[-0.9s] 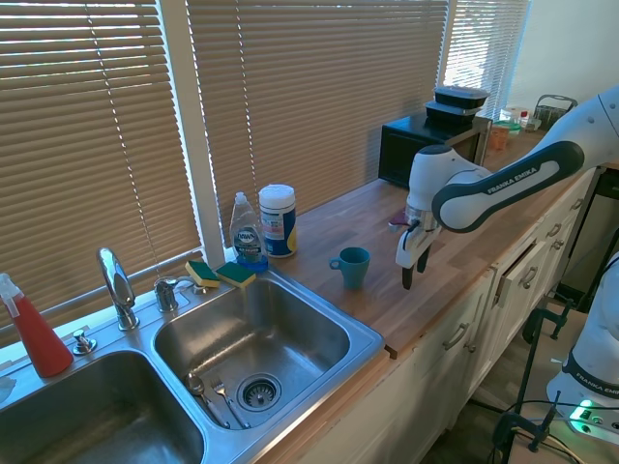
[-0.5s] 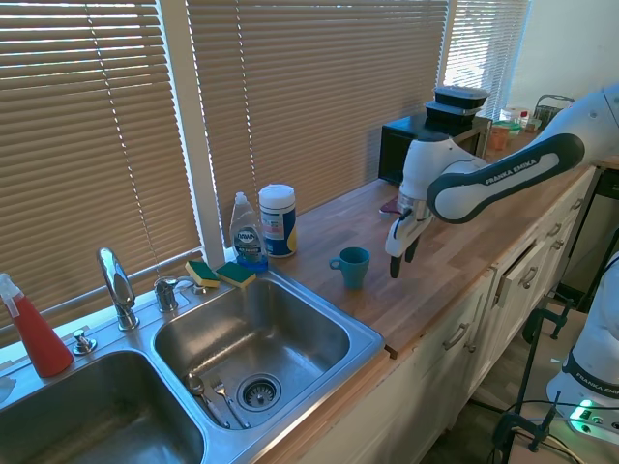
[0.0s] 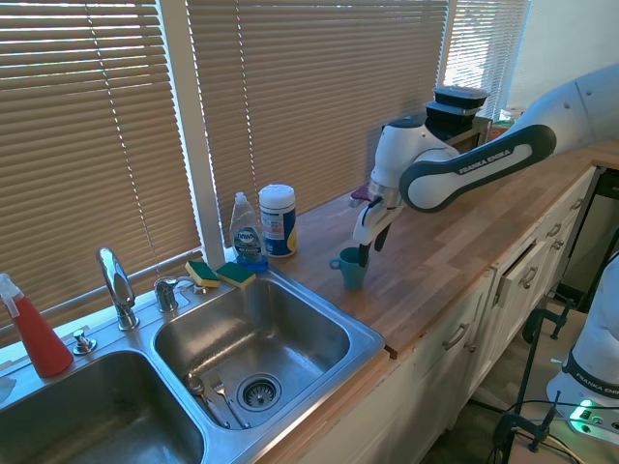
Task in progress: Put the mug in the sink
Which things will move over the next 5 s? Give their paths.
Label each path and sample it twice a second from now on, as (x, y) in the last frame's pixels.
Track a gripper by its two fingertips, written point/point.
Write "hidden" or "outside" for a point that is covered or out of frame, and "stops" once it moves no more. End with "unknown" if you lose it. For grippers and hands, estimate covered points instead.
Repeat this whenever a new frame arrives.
teal mug: (353, 268) (353, 268) (353, 268) (353, 268) (353, 269) (329, 272) (310, 284) (299, 310) (287, 335) (282, 350) (282, 353)
robot gripper: (363, 267)/(377, 251) (340, 281)/(357, 264) (339, 289)/(357, 272) (343, 286)/(355, 274) (345, 281)/(350, 276) (320, 285)/(325, 280) (300, 297)/(305, 292) (289, 323)/(294, 318) (278, 348)/(283, 343) (271, 363)/(280, 353) (270, 366)/(287, 346)

